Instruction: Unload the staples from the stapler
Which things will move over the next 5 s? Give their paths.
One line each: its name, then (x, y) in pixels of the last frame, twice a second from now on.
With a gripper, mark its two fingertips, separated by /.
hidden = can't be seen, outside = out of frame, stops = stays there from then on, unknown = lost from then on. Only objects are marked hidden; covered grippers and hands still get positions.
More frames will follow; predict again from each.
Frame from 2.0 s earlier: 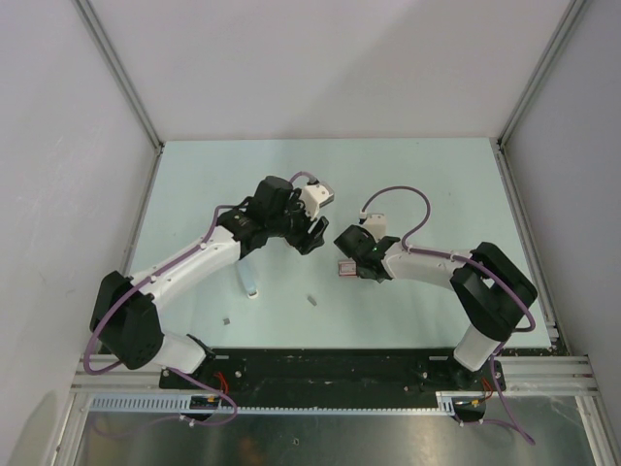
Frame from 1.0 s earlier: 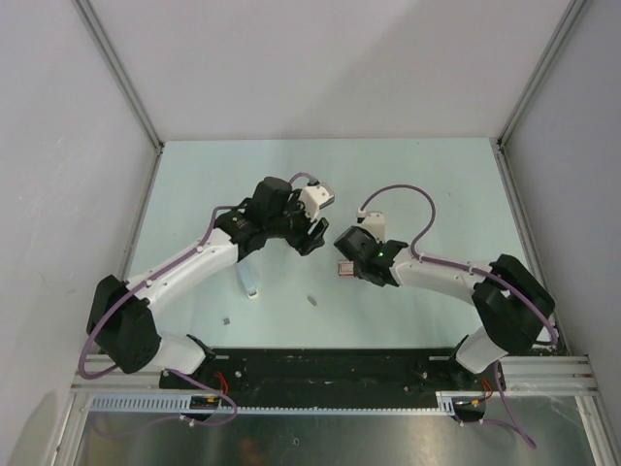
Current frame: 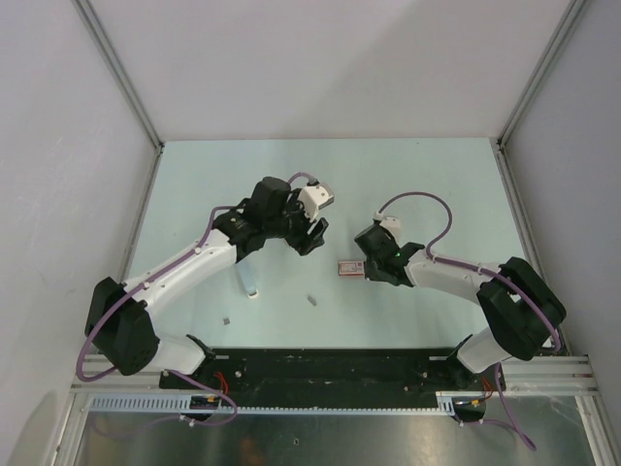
robot's left gripper: (310, 224)/(324, 242) (310, 225)/(323, 243) (311, 238)/(321, 260) (306, 285)/(303, 310) (313, 283)/(310, 305) (317, 281)/(315, 300) (320, 278)/(319, 291) (319, 267)/(319, 288) (316, 280)/(312, 303) (318, 288)/(312, 309) (320, 297)/(317, 308)
robot's right gripper: (374, 272)/(374, 272) (373, 270)/(373, 270) (366, 269)/(367, 269) (363, 277)/(371, 277) stops

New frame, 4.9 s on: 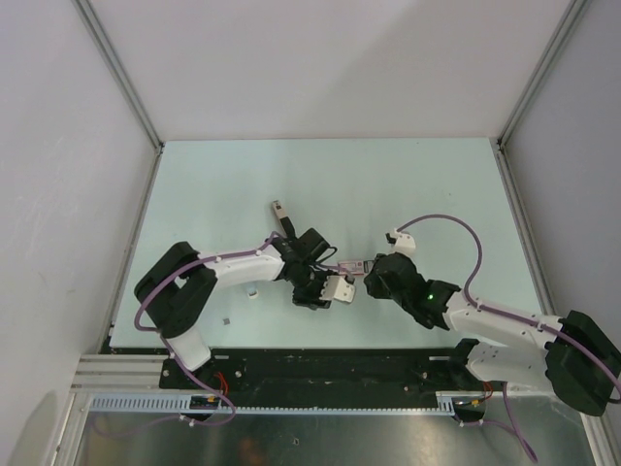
small grey staple strip: hidden hidden hidden hidden (331, 204) (332, 204) (332, 204) (332, 205) (344, 217) hidden hidden
robot's left gripper: (321, 296)/(316, 309) (320, 300)/(320, 301) (338, 229)/(338, 229) (338, 190)/(338, 190) (333, 195)/(333, 195) (333, 197)/(333, 197) (334, 198)/(334, 198) (334, 198)/(334, 198) (314, 184)/(322, 189) (283, 200)/(300, 211) (279, 211)/(297, 224)
robot's right gripper: (366, 279)/(369, 279) (366, 279)/(369, 280) (364, 265)/(369, 265) (348, 222)/(356, 221) (338, 213)/(342, 211) (334, 207)/(337, 205) (331, 206)/(333, 205) (331, 205)/(331, 205) (341, 221)/(343, 221) (372, 261)/(375, 262) (377, 272)/(381, 272)

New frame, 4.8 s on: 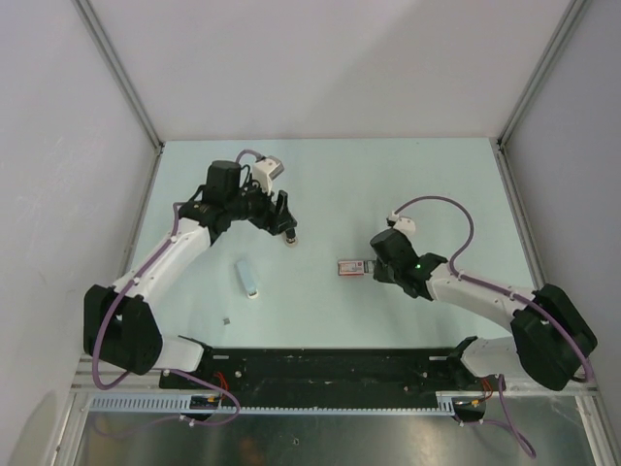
robot's left gripper: (279, 210)/(296, 223) (283, 213)/(300, 226) (284, 215)/(301, 228) (285, 216)/(302, 230) (288, 217)/(304, 231) (290, 219)/(305, 233) (292, 221)/(307, 236) (296, 226)/(310, 242) (320, 257)/(327, 276) (328, 257)/(333, 274) (337, 257)/(341, 272)
robot's right gripper: (377, 270)/(380, 270) (374, 266)/(378, 266) (378, 269)/(381, 270) (380, 270)/(384, 270) (381, 269)/(384, 269) (378, 268)/(385, 268) (377, 269)/(386, 270) (385, 261)/(390, 261) (393, 259)/(396, 260) (387, 257)/(388, 258) (384, 260)/(385, 261)

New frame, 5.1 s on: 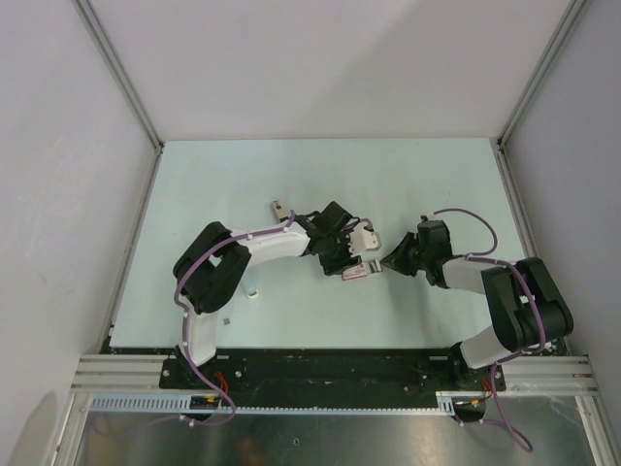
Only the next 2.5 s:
red and white staple box: (362, 270) (359, 271) (357, 272) (355, 273) (350, 273) (349, 275)
robot's right gripper: (382, 261)/(383, 262) (377, 264)/(378, 265) (373, 267)/(373, 267) (369, 268)/(370, 269) (363, 270)/(364, 270) (364, 275)/(366, 276)

